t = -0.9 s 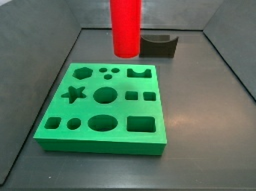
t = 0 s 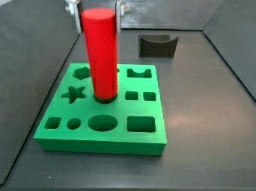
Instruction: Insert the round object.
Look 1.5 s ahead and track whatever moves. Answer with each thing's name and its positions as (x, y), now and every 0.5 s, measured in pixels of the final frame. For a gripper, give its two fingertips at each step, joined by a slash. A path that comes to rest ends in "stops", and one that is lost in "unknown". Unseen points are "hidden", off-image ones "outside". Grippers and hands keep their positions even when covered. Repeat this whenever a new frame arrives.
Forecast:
red cylinder peg: (102, 54) (103, 63) (105, 71) (104, 79)
robot gripper: (81, 32)/(118, 33) (85, 42)/(119, 43) (88, 51)/(121, 53) (88, 63)/(119, 65)

